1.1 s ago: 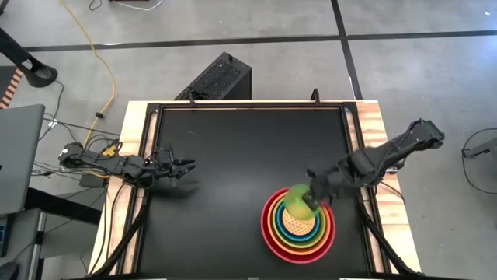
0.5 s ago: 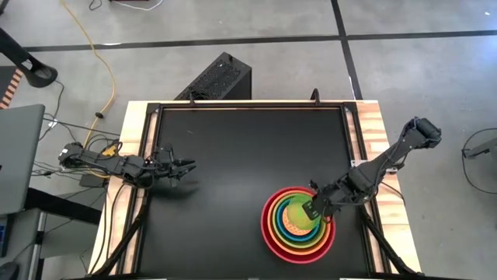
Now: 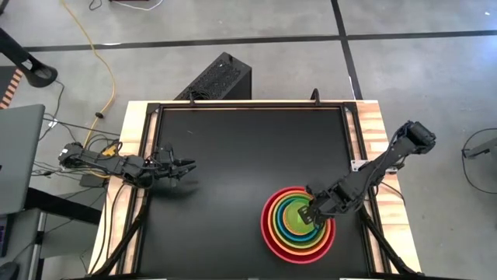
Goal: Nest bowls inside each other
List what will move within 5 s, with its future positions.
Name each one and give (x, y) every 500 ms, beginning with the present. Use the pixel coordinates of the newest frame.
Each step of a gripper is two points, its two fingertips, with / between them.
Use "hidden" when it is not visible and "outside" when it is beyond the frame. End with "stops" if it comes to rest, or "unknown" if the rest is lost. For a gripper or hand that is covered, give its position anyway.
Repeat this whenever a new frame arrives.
right gripper: (304, 219)/(310, 223) (302, 217)/(308, 223) (299, 211)/(307, 217) (303, 209)/(311, 212) (306, 197)/(312, 199) (308, 183)/(312, 184) (310, 171)/(311, 173) stops

